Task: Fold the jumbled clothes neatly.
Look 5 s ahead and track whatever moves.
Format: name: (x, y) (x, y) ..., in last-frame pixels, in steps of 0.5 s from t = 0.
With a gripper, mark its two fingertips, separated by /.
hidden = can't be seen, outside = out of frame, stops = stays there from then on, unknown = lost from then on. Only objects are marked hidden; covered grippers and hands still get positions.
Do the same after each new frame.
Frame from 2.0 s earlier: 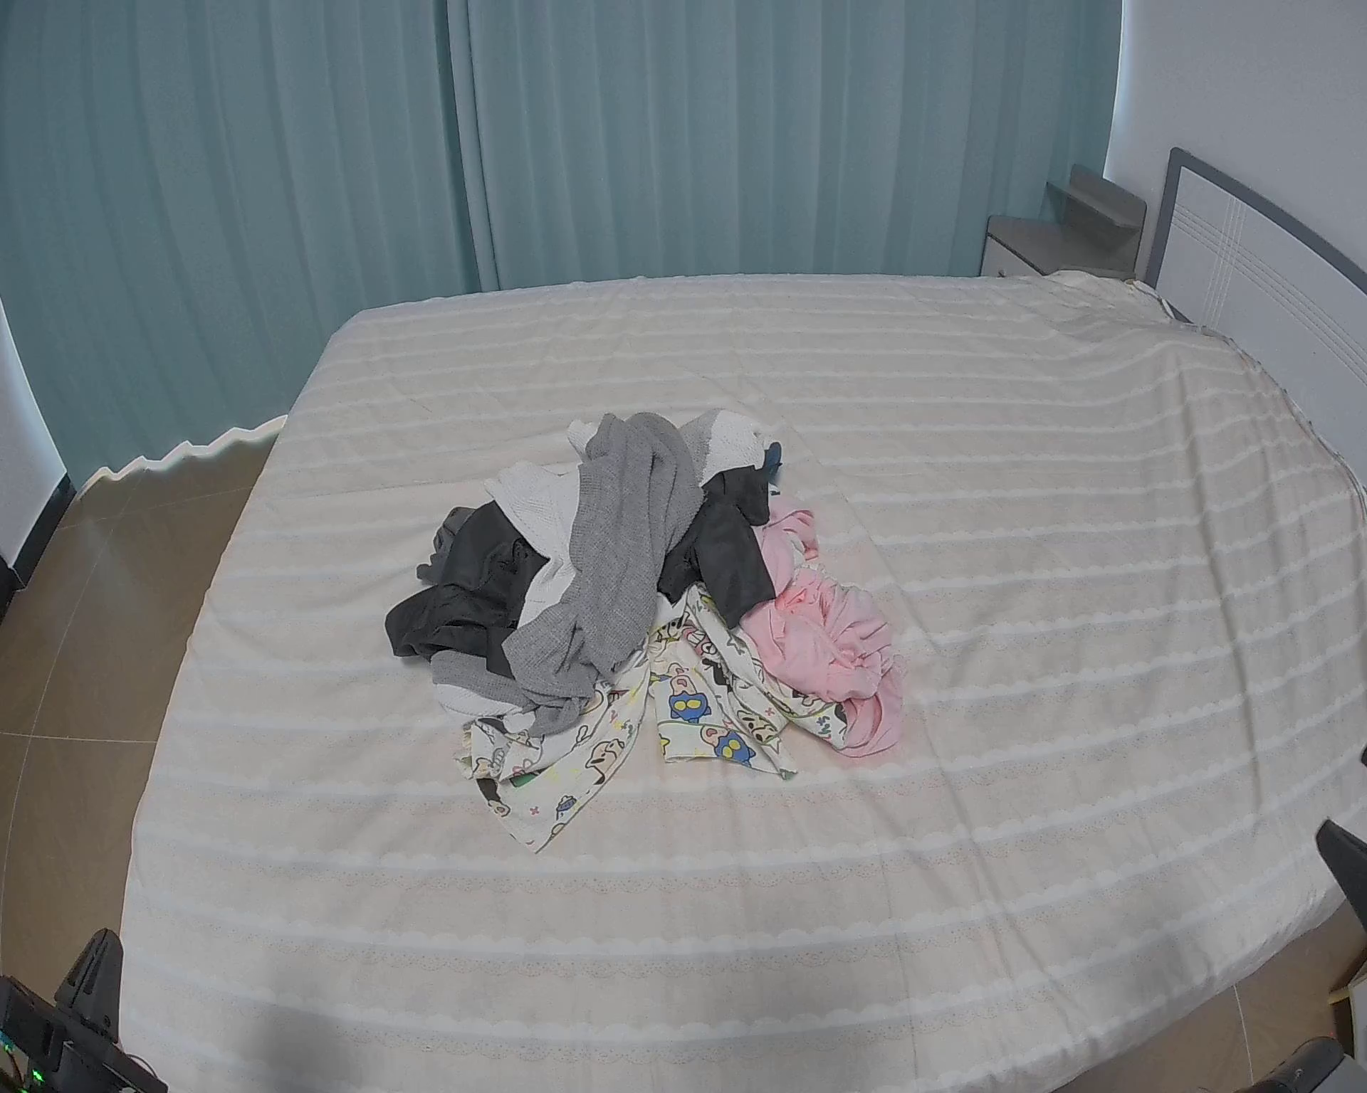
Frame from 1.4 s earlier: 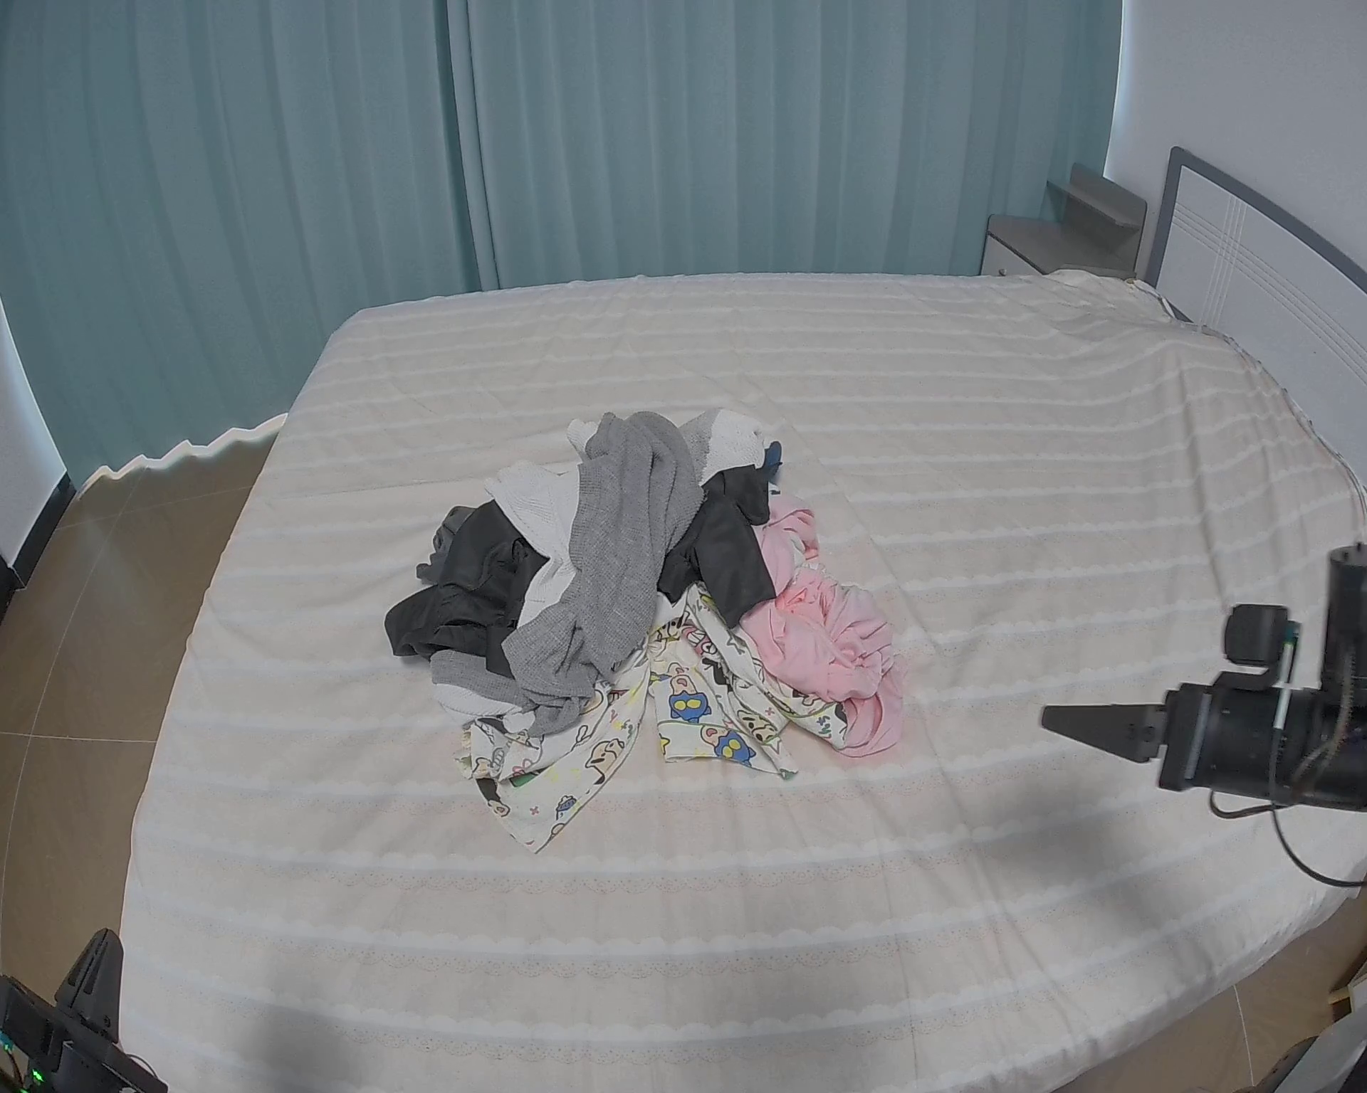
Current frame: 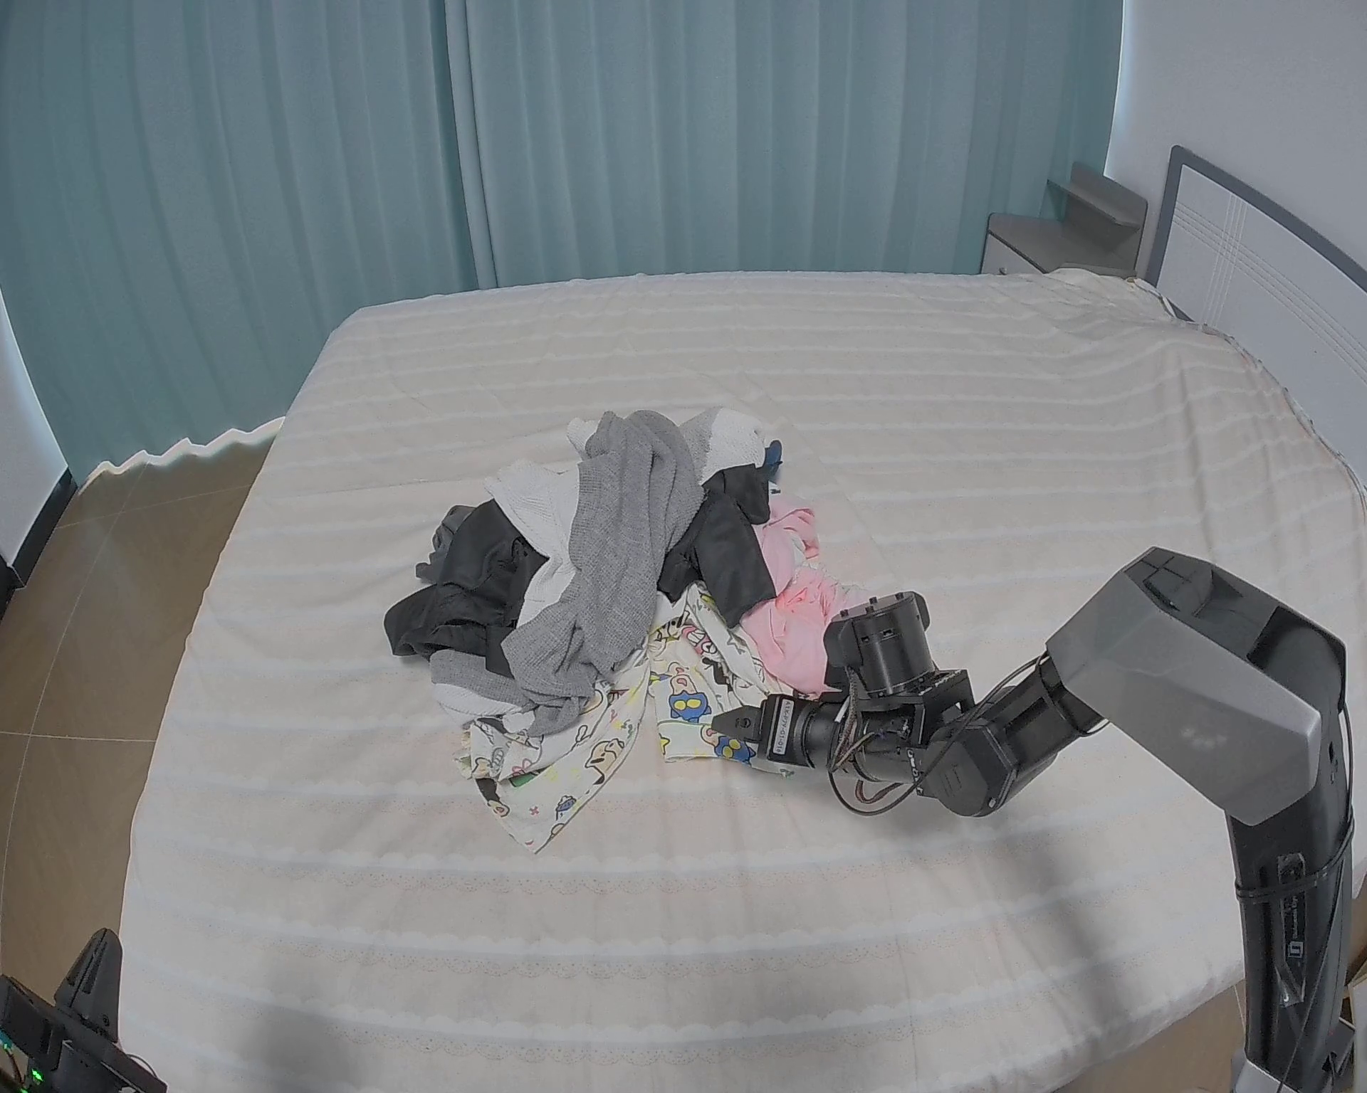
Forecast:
cartoon-print pajama shirt: (647, 711) (647, 711) (647, 711) (660, 726) (673, 740) (692, 747) (741, 747) (767, 715) (752, 673) (739, 616) (739, 591)
robot's left gripper: (107, 940)/(111, 941) (107, 939)/(111, 941) (107, 940)/(111, 941) (107, 940)/(111, 941) (107, 939)/(111, 941) (111, 937)/(116, 940) (133, 949)/(137, 957) (367, 1007)/(370, 1014) (522, 977)/(524, 983) (594, 961)/(597, 966) (657, 906)/(661, 909)
robot's right gripper: (716, 709)/(803, 728) (702, 703)/(788, 722) (734, 708)/(755, 713) (747, 735)/(752, 736) (770, 810)/(776, 810) (804, 803)/(810, 803) (875, 717)/(880, 715) (893, 531)/(896, 531) (811, 362)/(816, 366) (738, 258)/(745, 265) (726, 223)/(733, 231)

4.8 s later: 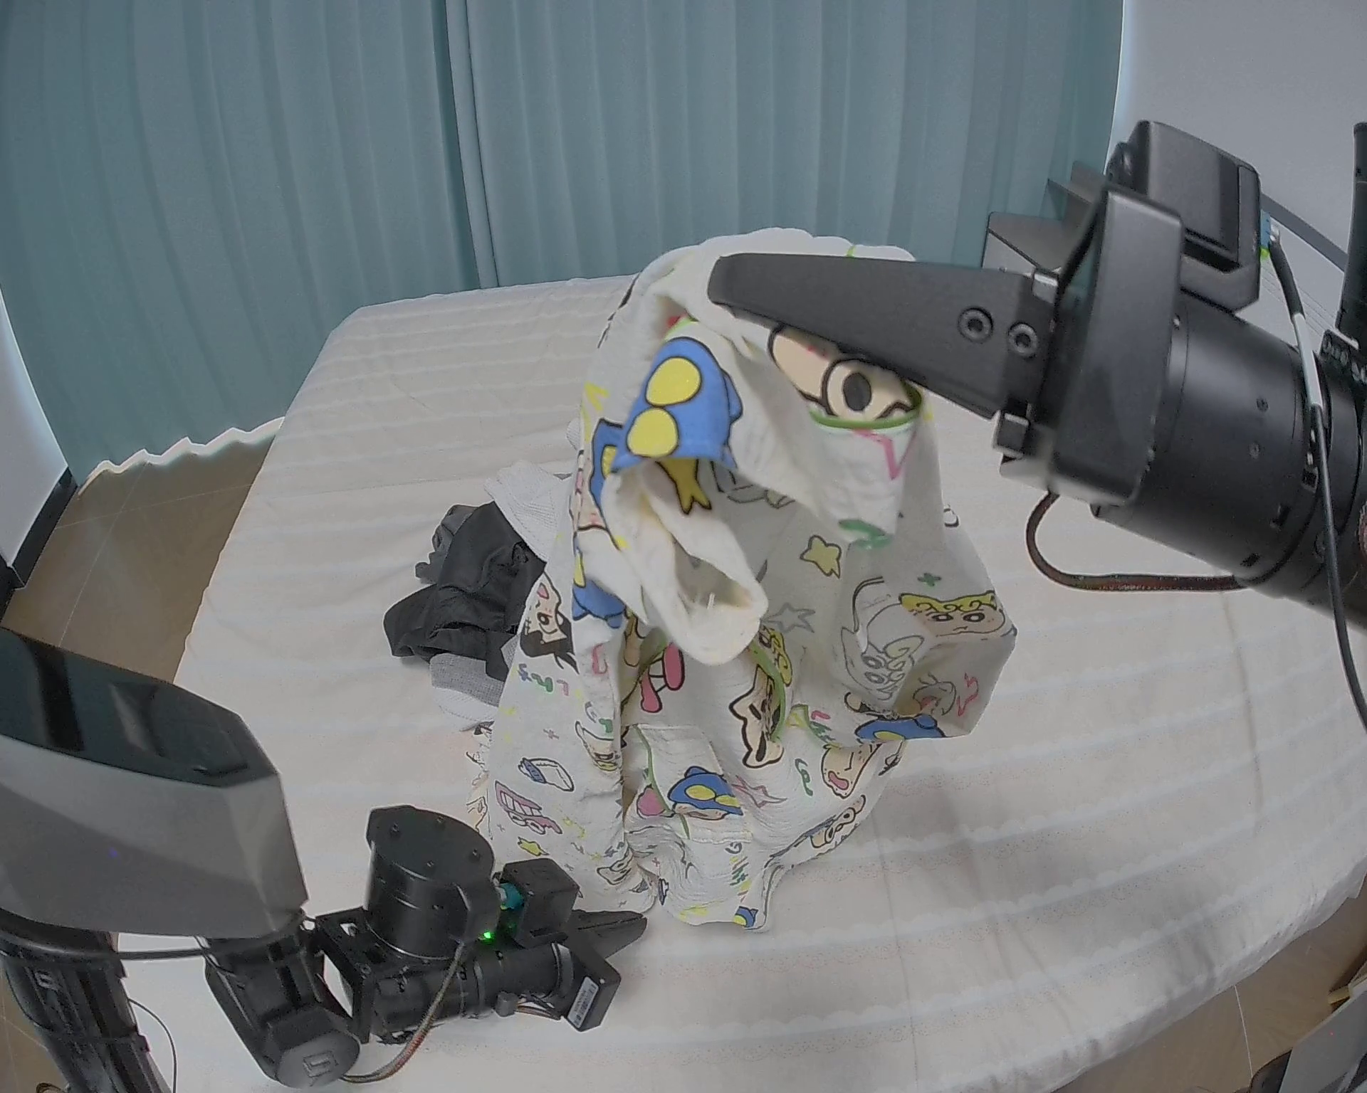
cartoon-print pajama shirt: (739, 587) (739, 598) (753, 603) (766, 608) (780, 612) (792, 610) (799, 609) (793, 606) (784, 598) (788, 589) (794, 582)
robot's left gripper: (634, 916)/(638, 919) (661, 910)/(666, 912) (654, 865)/(660, 866) (630, 864)/(635, 864) (553, 881)/(558, 881) (553, 874)/(559, 874) (538, 884)/(543, 884) (571, 931)/(654, 950) (612, 876)/(725, 905) (600, 831)/(716, 848) (621, 825)/(640, 827)
robot's right gripper: (730, 220)/(738, 229) (723, 232)/(731, 240) (744, 234)/(751, 241) (759, 237)/(765, 245) (849, 264)/(854, 270) (897, 256)/(901, 262) (897, 247)/(901, 253) (885, 267)/(889, 272) (863, 242)/(868, 248) (858, 230)/(863, 237) (884, 205)/(888, 212)

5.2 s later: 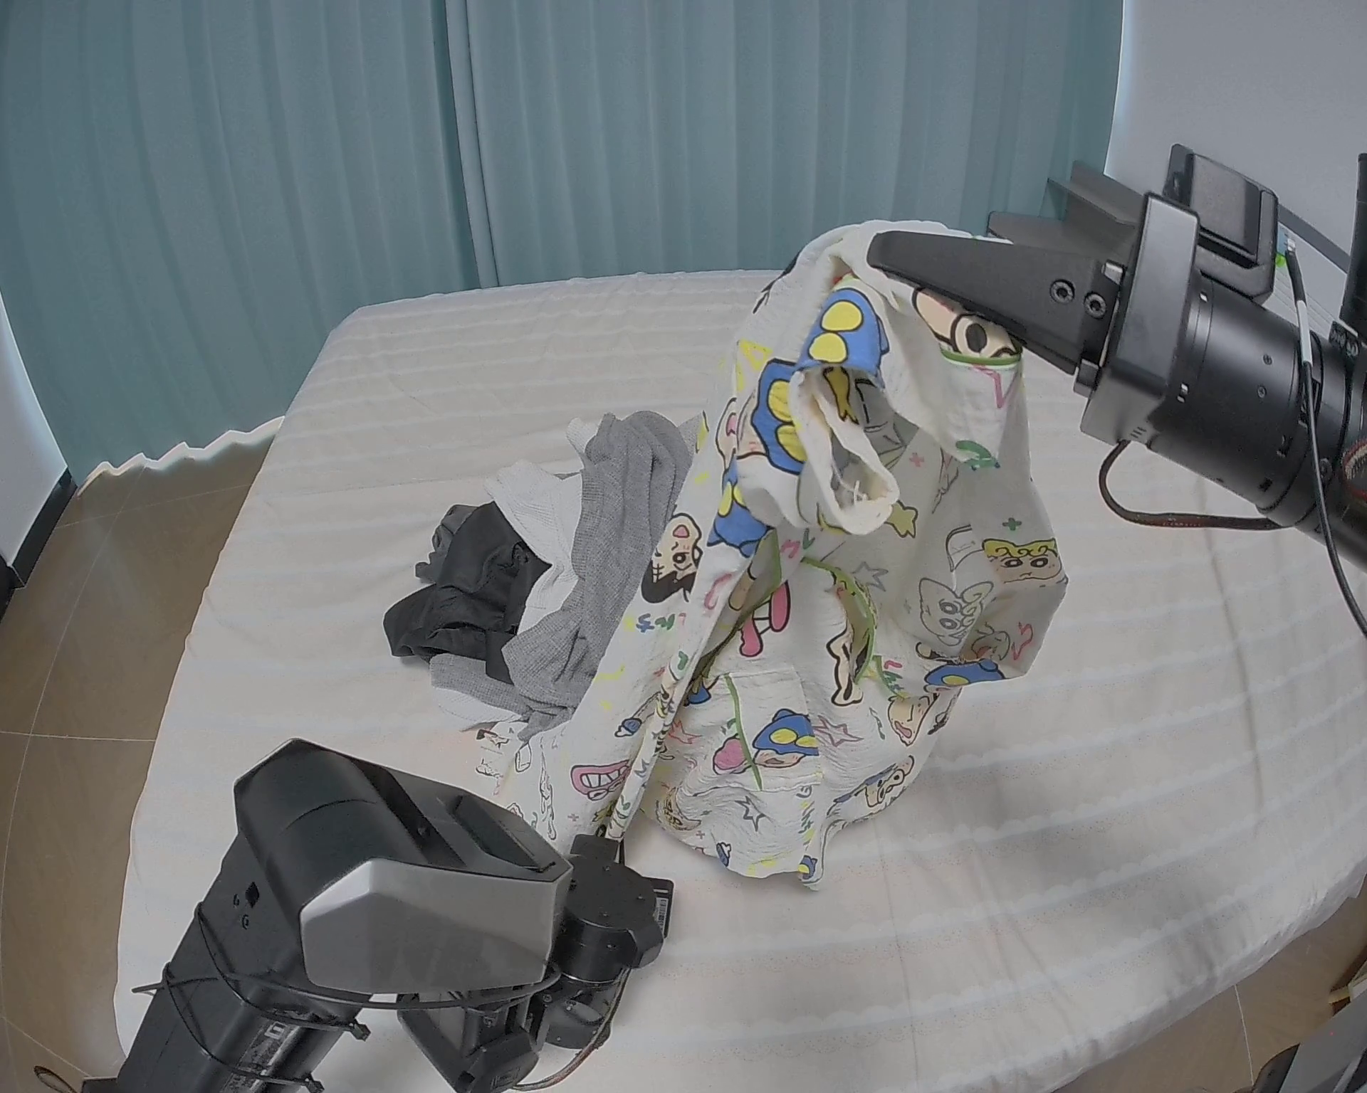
cartoon-print pajama shirt: (797, 581) (844, 630) (817, 608) (790, 585) (769, 587) (776, 590) (784, 622) (780, 632) (791, 620) (793, 631) (787, 635)
robot's left gripper: (608, 833)/(612, 833) (542, 814)/(548, 814) (354, 560)/(358, 559) (220, 348)/(225, 345) (148, 317)/(152, 314) (138, 332)/(141, 329) (144, 332)/(148, 329) (152, 338)/(155, 335) (158, 342)/(162, 338) (154, 354)/(157, 350) (150, 370)/(153, 367)
robot's right gripper: (888, 211)/(892, 218) (950, 295)/(953, 300) (1067, 383)/(1070, 386) (1208, 302)/(1209, 305) (1282, 350)/(1281, 351) (1304, 371)/(1303, 372) (1319, 374)/(1317, 375) (1320, 380)/(1318, 380) stops

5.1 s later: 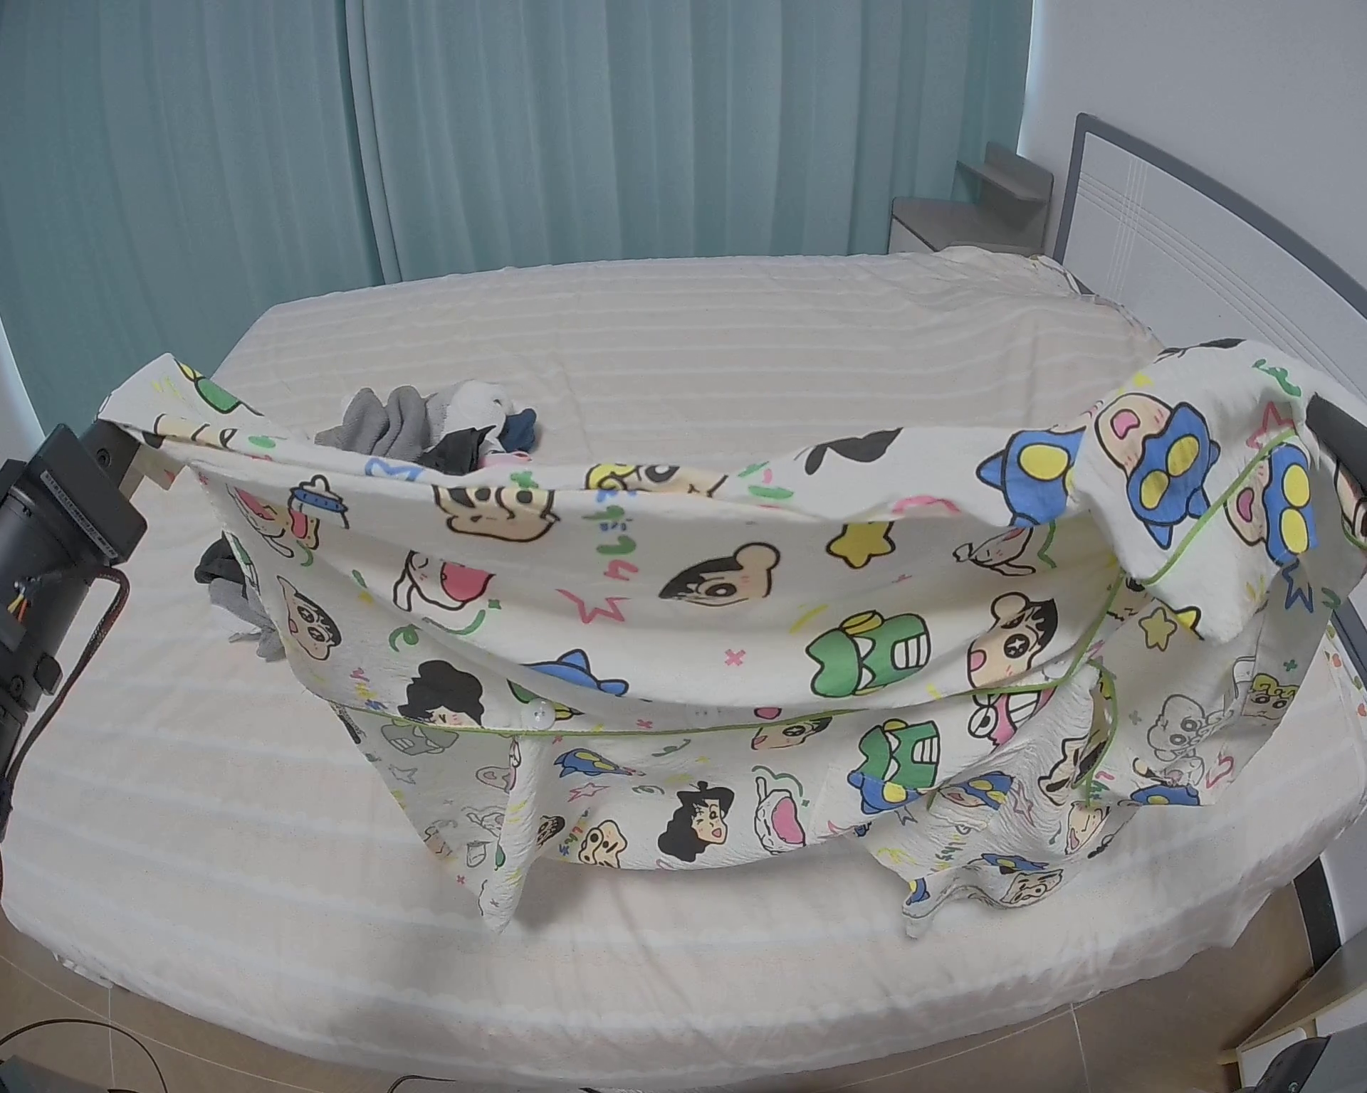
cartoon-print pajama shirt: (786, 636) (790, 637) (789, 636) (788, 699) (791, 768) (783, 774) (780, 784) (786, 826) (786, 834) (786, 842) (786, 848)
robot's left gripper: (147, 370)/(151, 367) (145, 390)/(149, 387) (143, 406)/(146, 403) (154, 436)/(157, 433) (254, 564)/(259, 563) (358, 557)/(363, 555) (433, 528)/(438, 527) (496, 575)/(501, 574) (523, 617)/(527, 616) (473, 608)/(540, 585) (415, 597)/(496, 560)
robot's right gripper: (1328, 381)/(1326, 381) (1320, 372)/(1318, 372) (1338, 393)/(1335, 393) (1314, 464)/(1312, 464) (1220, 541)/(1221, 541) (1145, 542)/(1147, 543) (1090, 531)/(1094, 532) (1035, 567)/(1039, 568) (1003, 601)/(1007, 602) (996, 604)/(1022, 612) (1013, 568)/(1068, 601)

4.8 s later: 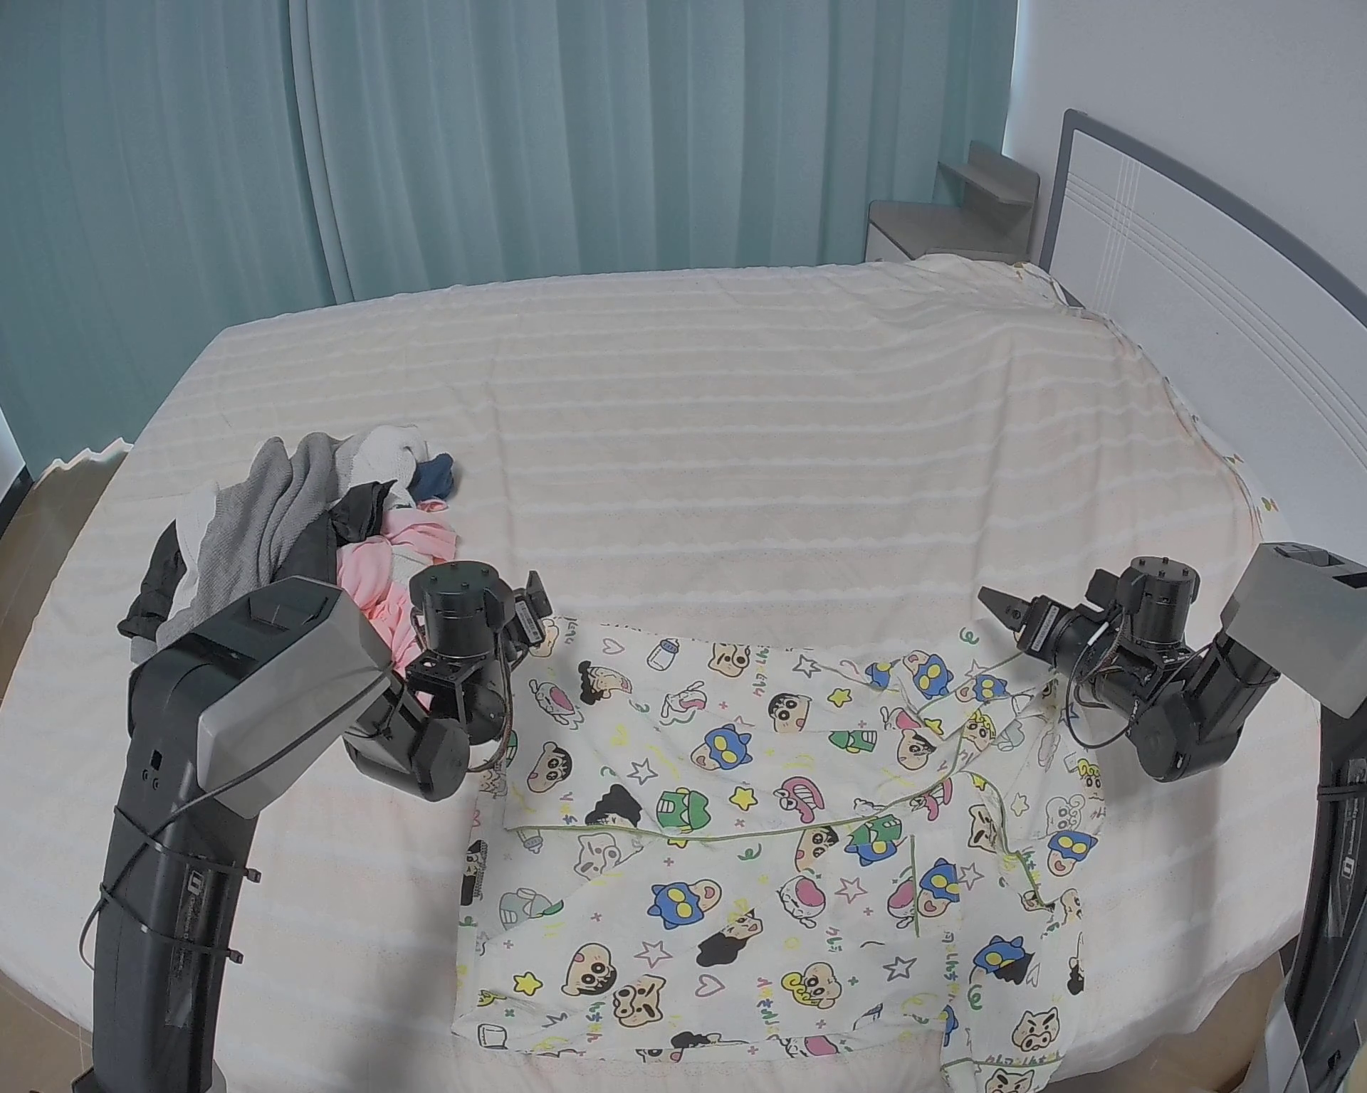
robot's left gripper: (438, 607)/(521, 573) (384, 614)/(464, 566) (329, 676)/(403, 605) (284, 676)/(348, 602) (281, 675)/(343, 600) (279, 674)/(342, 599) (271, 668)/(332, 592) stops
robot's right gripper: (986, 581)/(1045, 607) (1023, 562)/(1069, 612) (1001, 591)/(1048, 651) (931, 660)/(987, 722) (930, 637)/(984, 699) (939, 620)/(991, 683) (961, 656)/(963, 658) (965, 645)/(967, 647) (960, 543)/(962, 545) (940, 478)/(943, 480) (900, 457)/(960, 495)

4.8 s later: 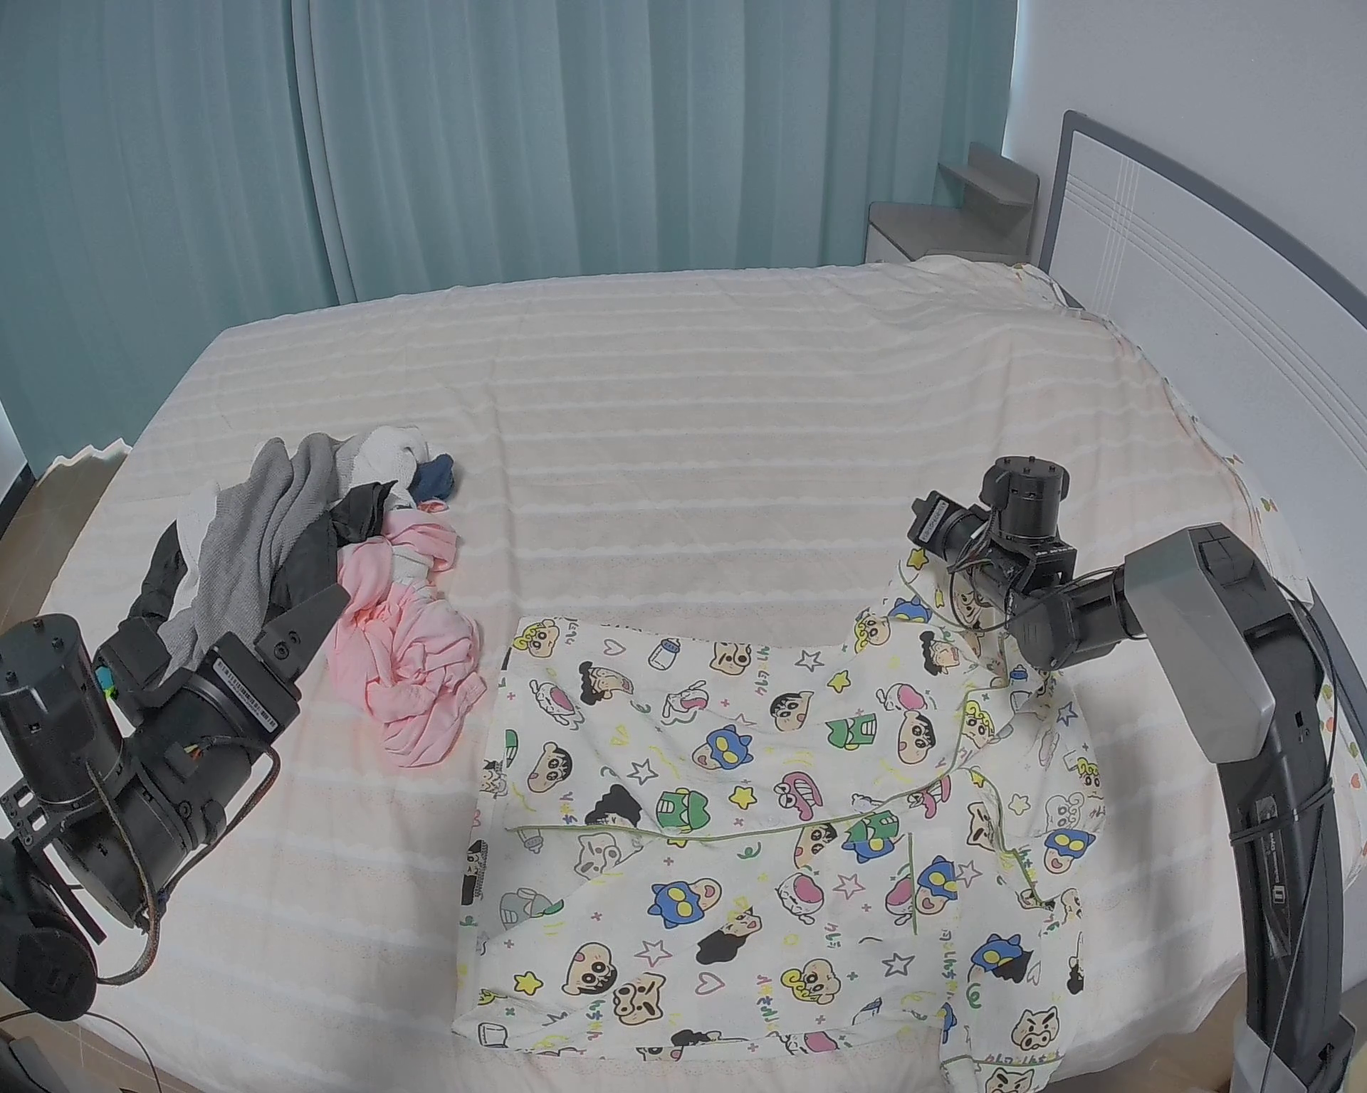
robot's left gripper: (269, 672)/(331, 595) (270, 673)/(331, 597) (278, 687)/(341, 615) (370, 782)/(454, 732) (466, 822)/(551, 779) (489, 810)/(570, 771) (500, 811)/(579, 772) (536, 798)/(542, 795) (519, 794)/(523, 792) (495, 830)/(499, 829) (453, 831)/(527, 805)
robot's right gripper: (917, 492)/(937, 503) (904, 461)/(966, 507) (948, 549)/(1007, 594) (1031, 601)/(1090, 648) (1153, 602)/(1201, 653) (1227, 565)/(1267, 623) (1262, 543)/(1296, 601) (1261, 549)/(1295, 606) (1259, 553)/(1293, 609) (1254, 561)/(1289, 616) (1253, 564)/(1288, 620)

